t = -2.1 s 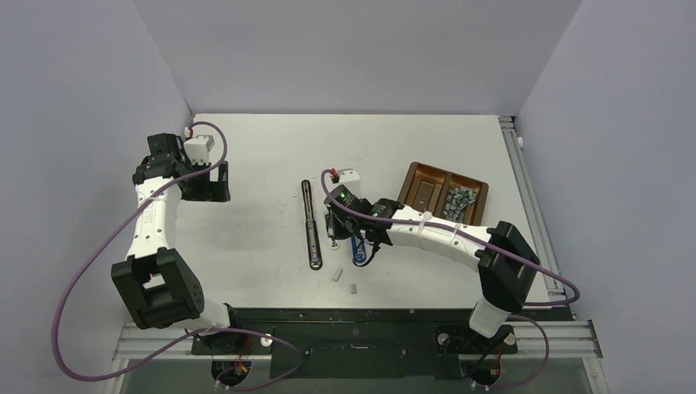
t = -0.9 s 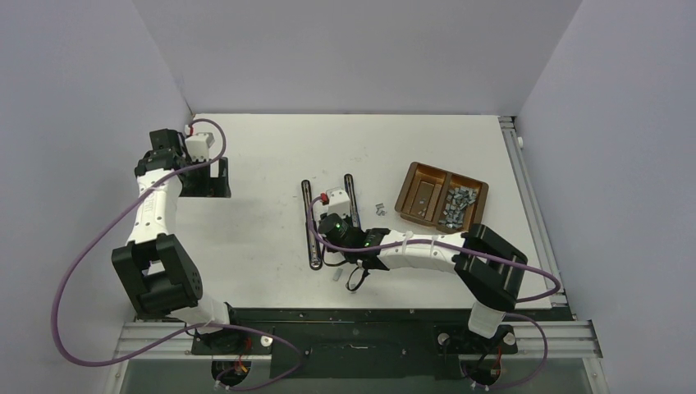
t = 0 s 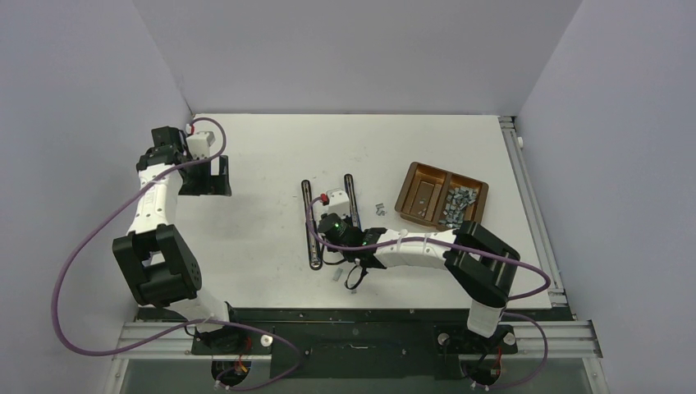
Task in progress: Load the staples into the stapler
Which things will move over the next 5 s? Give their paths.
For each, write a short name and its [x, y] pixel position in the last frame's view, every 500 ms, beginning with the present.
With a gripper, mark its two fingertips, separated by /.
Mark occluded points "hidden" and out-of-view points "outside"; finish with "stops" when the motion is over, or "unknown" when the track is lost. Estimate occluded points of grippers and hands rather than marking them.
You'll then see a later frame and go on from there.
robot's right gripper: [328, 234]/[330, 233] [330, 233]/[331, 232] [330, 237]/[332, 237] [334, 233]/[336, 232] [334, 230]/[336, 229] [339, 228]/[341, 227] [337, 230]/[339, 230] [338, 234]/[340, 233] [342, 229]/[344, 228] stops

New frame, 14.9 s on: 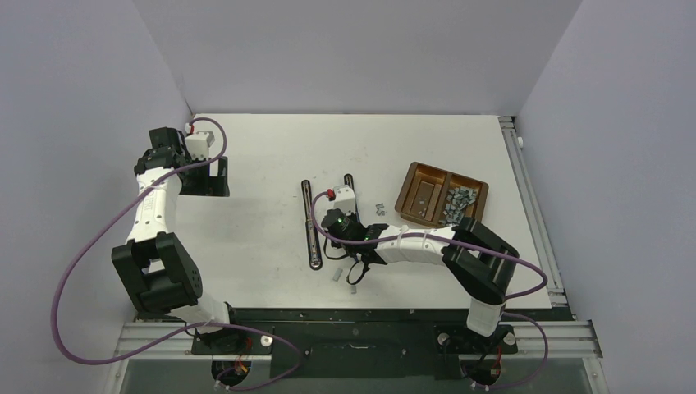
robot's right gripper: [333, 231]/[335, 230] [332, 231]/[334, 231] [333, 235]/[335, 234] [332, 235]/[334, 234] [330, 238]/[340, 236] [332, 217]/[346, 215] [334, 248]/[349, 242] [330, 275]/[345, 269] [325, 283]/[338, 276] [322, 274]/[334, 268] [329, 270]/[336, 266]

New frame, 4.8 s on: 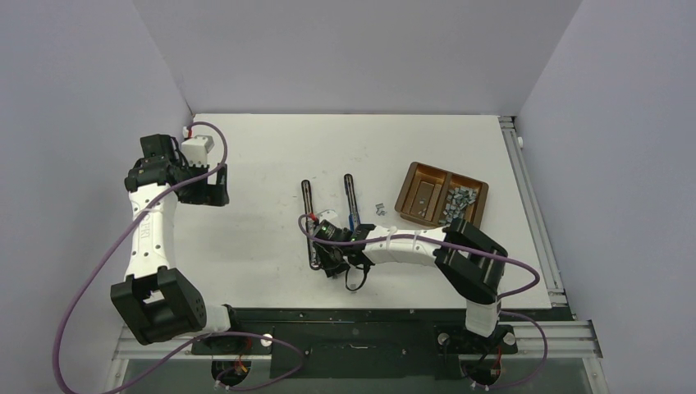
robot's right gripper: [327, 270]/[336, 266] [325, 272]/[331, 269] [325, 272]/[330, 269] [323, 274]/[328, 271] [325, 272]/[326, 271] [320, 251]/[322, 250] [316, 227]/[318, 226] [319, 236]/[321, 236] [331, 259]/[333, 259] [331, 262]/[333, 261] [325, 257]/[335, 254]

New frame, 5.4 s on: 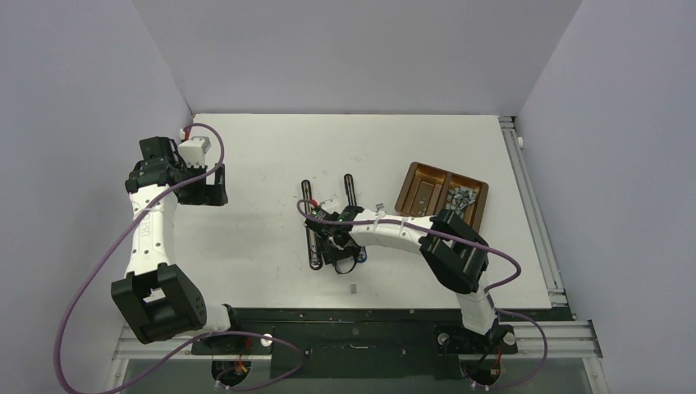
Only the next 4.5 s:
robot's left gripper: [197, 199]/[227, 200] [196, 199]/[226, 200] [194, 200]/[224, 201] [192, 200]/[223, 201] [192, 200]/[223, 201] [200, 210]/[229, 211] [210, 219]/[237, 218] stops
robot's right gripper: [331, 261]/[342, 257] [329, 261]/[340, 257] [326, 266]/[339, 260] [331, 269]/[338, 265] [333, 268]/[335, 266] [329, 249]/[331, 249] [311, 229]/[313, 229] [308, 235]/[310, 235] stops

